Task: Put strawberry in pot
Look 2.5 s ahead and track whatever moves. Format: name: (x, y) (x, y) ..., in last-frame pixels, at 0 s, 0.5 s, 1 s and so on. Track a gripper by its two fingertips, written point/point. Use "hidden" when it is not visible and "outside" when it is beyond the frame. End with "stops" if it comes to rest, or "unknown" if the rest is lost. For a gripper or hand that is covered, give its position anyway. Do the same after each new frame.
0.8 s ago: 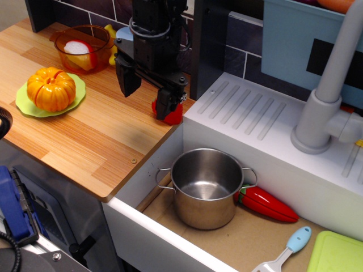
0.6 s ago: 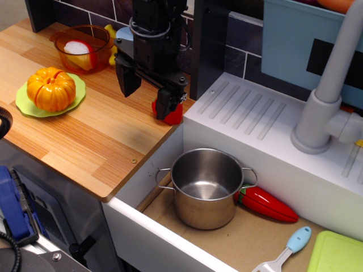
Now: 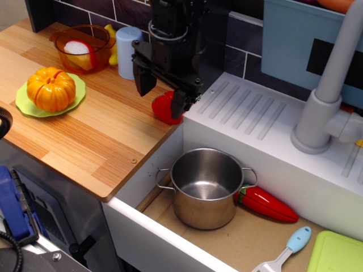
red toy strawberry: (168, 108) (168, 108) (168, 108) (168, 108) (170, 111) (187, 121)
black robot gripper: (142, 96)/(175, 118) (151, 94)/(182, 116) (153, 101)/(183, 121) (152, 110)/(181, 129) (155, 117)/(185, 133) (168, 127)/(203, 143)

